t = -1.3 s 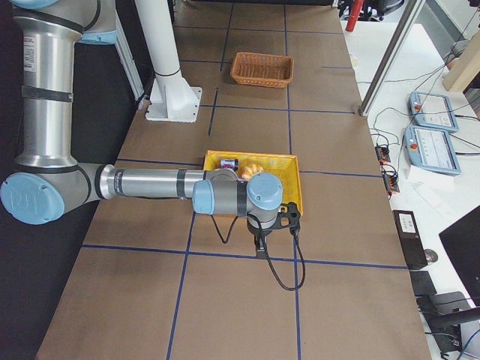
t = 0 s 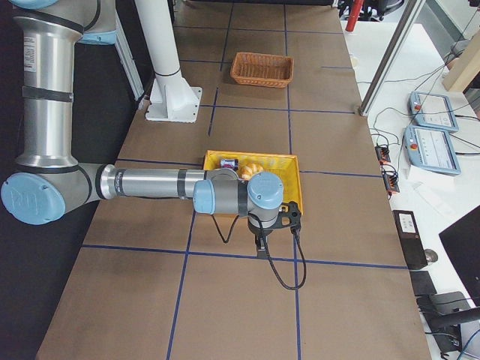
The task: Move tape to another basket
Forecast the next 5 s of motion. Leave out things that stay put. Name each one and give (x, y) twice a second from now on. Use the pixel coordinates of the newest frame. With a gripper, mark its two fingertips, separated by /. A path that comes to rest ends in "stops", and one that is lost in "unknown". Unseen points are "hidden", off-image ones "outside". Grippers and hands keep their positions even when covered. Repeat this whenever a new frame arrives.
robot's right gripper: (258, 225)/(260, 251) (260, 223)/(262, 250) (262, 222)/(265, 248) (275, 214)/(279, 240) (277, 191)/(279, 214) (275, 174)/(275, 194) (269, 176)/(270, 195) (265, 183)/(266, 201) (264, 187)/(264, 205) (266, 190)/(266, 207) (266, 195)/(266, 203)

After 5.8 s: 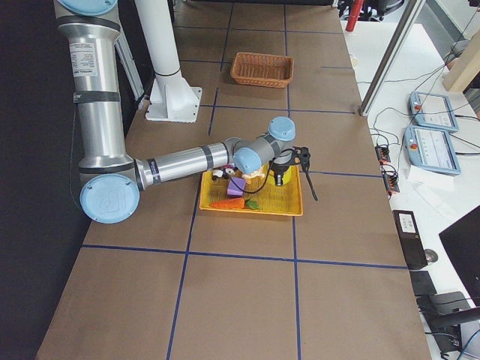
yellow tape roll: (281, 175) (284, 148) (287, 121) (278, 92) (269, 63) (252, 56) (235, 49) (222, 44) (220, 45) stops
robot's left gripper: outside outside (272, 3)/(270, 6) (265, 23)/(266, 24) (260, 38)/(265, 34) (255, 36)/(262, 25) (245, 31)/(252, 16) (236, 32)/(244, 15) (225, 36)/(235, 20) (220, 39)/(230, 23) (219, 41)/(229, 24)
robot's right gripper: (277, 180)/(277, 184) (282, 154)/(282, 159) (280, 115)/(278, 119) (268, 91)/(267, 95) (264, 76)/(263, 81) (255, 64)/(253, 69) (234, 58)/(233, 62) (220, 52)/(218, 55) (218, 52)/(216, 55) stops

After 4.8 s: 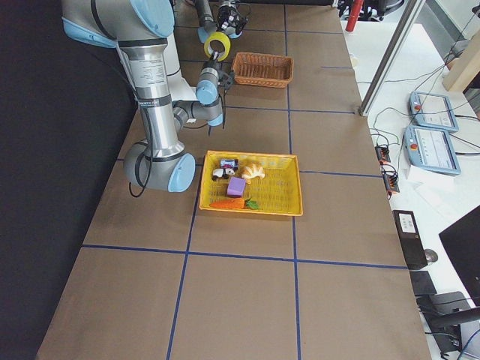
yellow tape roll: (217, 47) (216, 45) (216, 44) (215, 43) (215, 43) (215, 43) (216, 42) (217, 41) (224, 40) (241, 38) (249, 42)
robot's left gripper: (219, 40)/(229, 24) (219, 41)/(229, 25) (219, 41)/(228, 25) (217, 42)/(227, 27) (218, 42)/(225, 30) (219, 39)/(222, 35) (219, 39)/(221, 36) (220, 37)/(222, 34) (233, 34)/(235, 31) (246, 37)/(248, 35) (253, 44)/(255, 42)
robot's right gripper: (215, 54)/(214, 57) (213, 52)/(212, 56) (213, 52)/(211, 55) (213, 50)/(212, 54) (213, 50)/(212, 54) (214, 51)/(213, 54) (216, 47)/(211, 61) (216, 46)/(210, 62) (217, 47)/(212, 64) (237, 57)/(233, 76) (263, 81)/(260, 101)

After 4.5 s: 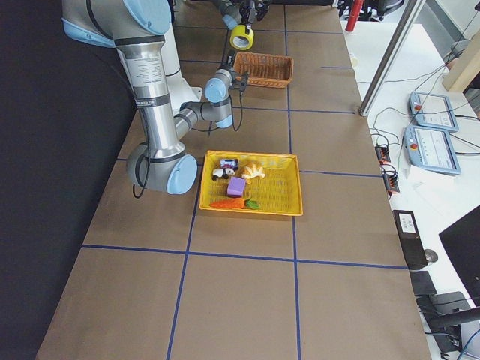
yellow tape roll: (241, 38) (249, 42) (256, 47) (260, 52) (259, 57) (258, 62) (257, 65) (256, 67) stops
robot's left gripper: (246, 37)/(248, 35) (253, 44)/(255, 43) (257, 49)/(258, 49) (263, 54)/(263, 54) (261, 64)/(261, 65) (258, 68)/(257, 70) (257, 69)/(256, 73) (258, 59)/(256, 66) (264, 39)/(262, 46) (272, 22)/(269, 28) (280, 5)/(277, 11)
robot's right gripper: (238, 58)/(235, 76) (264, 82)/(261, 102) (282, 105)/(281, 124) (293, 124)/(296, 141) (292, 150)/(299, 167) (288, 171)/(295, 191) (284, 180)/(291, 202) (279, 193)/(286, 216) (270, 213)/(276, 237) (259, 223)/(263, 250) (254, 229)/(256, 256)

